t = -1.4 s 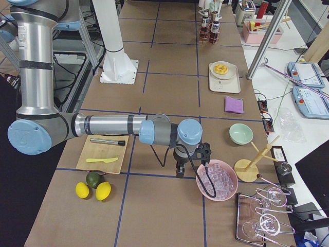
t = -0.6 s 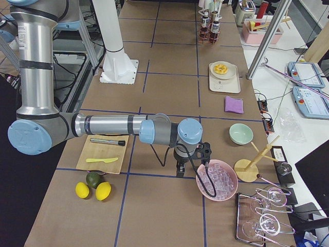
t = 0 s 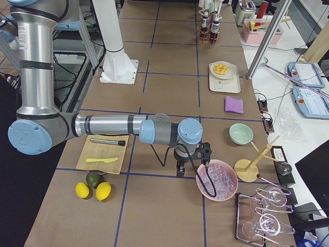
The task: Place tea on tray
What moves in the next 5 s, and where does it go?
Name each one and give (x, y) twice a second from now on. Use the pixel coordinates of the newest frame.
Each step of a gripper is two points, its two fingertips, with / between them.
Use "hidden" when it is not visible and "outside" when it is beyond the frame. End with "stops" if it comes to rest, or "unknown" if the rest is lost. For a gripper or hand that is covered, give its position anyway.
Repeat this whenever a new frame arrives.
robot's left gripper: outside outside outside outside outside outside/(195, 2) (202, 2)/(201, 7) (204, 8)/(204, 14) (205, 10)/(205, 16) stops
robot's right gripper: (180, 155)/(179, 173) (181, 155)/(179, 173) (181, 155)/(179, 173) (181, 154)/(180, 173) (182, 154)/(181, 172) (182, 153)/(181, 172) (183, 151)/(182, 170) (184, 149)/(184, 167) stops

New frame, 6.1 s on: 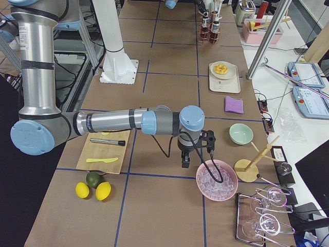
tea bottle with white cap: (205, 27) (206, 21) (205, 13) (202, 9) (197, 15) (191, 30) (185, 46) (180, 59) (180, 63) stops
robot's left gripper: (206, 13)/(206, 15) (208, 8)/(208, 10) outside/(208, 1) outside outside/(200, 1) (189, 22)/(189, 24) (185, 36)/(184, 39) (182, 46)/(181, 49) (182, 50)/(182, 53) (182, 49)/(181, 53) (182, 42)/(180, 49)
robot's right gripper: (185, 146)/(184, 164) (184, 145)/(184, 163) (184, 145)/(184, 163) (187, 139)/(187, 157) (188, 134)/(187, 152) (188, 133)/(188, 150) (188, 132)/(188, 150) (188, 131)/(188, 149) (187, 130)/(188, 148) (187, 129)/(188, 146) (188, 128)/(188, 145)

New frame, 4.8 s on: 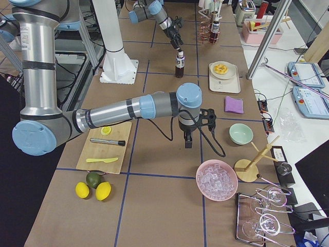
robot's left gripper: (182, 45)/(180, 52) (182, 37)/(181, 43) (185, 25)/(184, 31) (185, 19)/(184, 26) (181, 11)/(179, 18) (179, 8)/(177, 16) (177, 8)/(175, 15) stops
robot's right gripper: (187, 128)/(188, 145) (188, 124)/(190, 141) (196, 108)/(199, 123) (202, 77)/(204, 90) (195, 61)/(195, 72) (186, 50)/(185, 59) (184, 45)/(183, 53) (183, 48)/(182, 56) (182, 52)/(182, 57) stops

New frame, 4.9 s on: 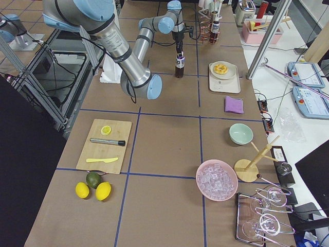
tea bottle with white cap: (179, 65) (181, 64) (182, 62) (197, 64) (216, 69) (221, 72) (227, 74) (227, 76) stops
robot's right gripper: (181, 53)/(181, 57) (181, 53)/(180, 57) (182, 51)/(181, 54) (195, 48)/(194, 51) (217, 56)/(217, 59) (225, 63)/(225, 67) (229, 62)/(229, 65) (228, 62)/(228, 66) (227, 63)/(227, 66) stops

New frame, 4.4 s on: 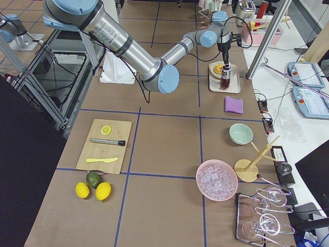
robot's left gripper: (181, 1)/(179, 8) (182, 1)/(179, 7) (182, 1)/(180, 7) outside/(180, 5) outside stops
robot's right gripper: (227, 64)/(227, 67) (227, 63)/(227, 68) (226, 58)/(226, 67) (213, 64)/(214, 74) (195, 91)/(199, 103) (184, 129)/(189, 145) (180, 146)/(182, 163) (173, 156)/(174, 175) (172, 160)/(172, 180) stops

